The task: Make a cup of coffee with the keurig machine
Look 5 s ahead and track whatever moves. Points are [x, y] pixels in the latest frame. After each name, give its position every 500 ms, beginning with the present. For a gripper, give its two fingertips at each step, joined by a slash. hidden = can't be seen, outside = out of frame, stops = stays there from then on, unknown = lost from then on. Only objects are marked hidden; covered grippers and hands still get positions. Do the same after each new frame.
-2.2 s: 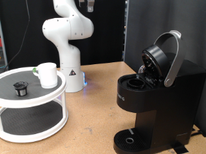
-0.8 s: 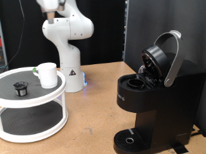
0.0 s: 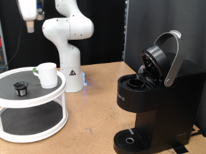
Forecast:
black coffee pod: [21, 89] [21, 89] [21, 89] [21, 89] [21, 89] [21, 89] [21, 89] [21, 89] [20, 89] [19, 87] [18, 76]
robot gripper: [31, 31]/[30, 25] [21, 38]/[22, 32] [17, 47]/[18, 39] [19, 57]/[20, 49] [20, 73]/[21, 64] [25, 82]/[24, 73] [25, 88]/[24, 79] [23, 91]/[22, 82] [22, 91]/[21, 84] [21, 88]/[21, 83] [19, 78]/[19, 74]

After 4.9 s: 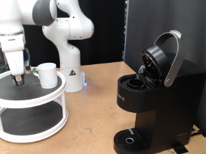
black coffee pod: [18, 78] [22, 72] [41, 70] [53, 70] [70, 68] [88, 65] [98, 64] [111, 62] [125, 60] [128, 65] [130, 69]
robot gripper: [19, 80]/[19, 75] [22, 73]/[23, 69] [40, 71]/[41, 67] [51, 71]/[53, 66] [69, 70]/[71, 65] [88, 65]/[88, 61] [98, 64]/[96, 60] [113, 62]/[109, 59] [128, 60]/[122, 57] [131, 65]/[125, 62] [135, 70]/[128, 67]

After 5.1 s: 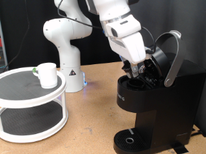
black coffee pod: [131, 70] [133, 75] [135, 79] [135, 81] [136, 82] stops
robot gripper: [136, 71]/[128, 68] [138, 76]/[130, 73] [140, 80]/[131, 76] [139, 80]/[129, 75] [138, 80]/[128, 73] [136, 79]/[125, 70] [130, 71]/[120, 64] [133, 53]/[123, 47] [138, 35]/[126, 32] [146, 31]/[134, 29] [164, 28]/[151, 26]

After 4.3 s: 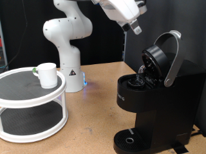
black Keurig lid with silver handle: [162, 60] [162, 60] [162, 60] [162, 60] [162, 60] [162, 60] [160, 59] [155, 60] [150, 64] [144, 72] [144, 74]
robot gripper: [139, 33]/[127, 30] [157, 29]/[144, 27] [175, 26]/[161, 24] [184, 27]/[171, 26] [186, 31]/[178, 30] [187, 35]/[184, 34] [177, 31]/[174, 30] [165, 33]/[161, 32] [149, 39]/[145, 39] [139, 55]/[135, 54] [138, 64]/[134, 62]

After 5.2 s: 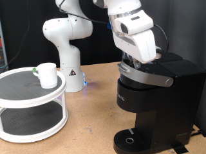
robot gripper: [138, 67]/[134, 65] [134, 71]/[130, 69] [131, 73]/[127, 71] [127, 75]/[123, 73] [134, 65]/[130, 64] [139, 56]/[135, 54] [126, 56]/[122, 55] [107, 53]/[103, 52] [102, 51]/[99, 50] [95, 52]/[93, 51] [90, 52]/[91, 50]

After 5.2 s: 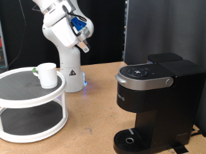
robot gripper: [87, 51]/[89, 48] [78, 46]/[80, 43] [69, 40]/[71, 37] [60, 35]/[62, 32] [51, 32]/[52, 30] [43, 30]/[45, 28] [35, 30]/[37, 28] [35, 32]/[37, 29] [34, 39]/[36, 36] [32, 46]/[34, 43] [31, 53]/[33, 50]

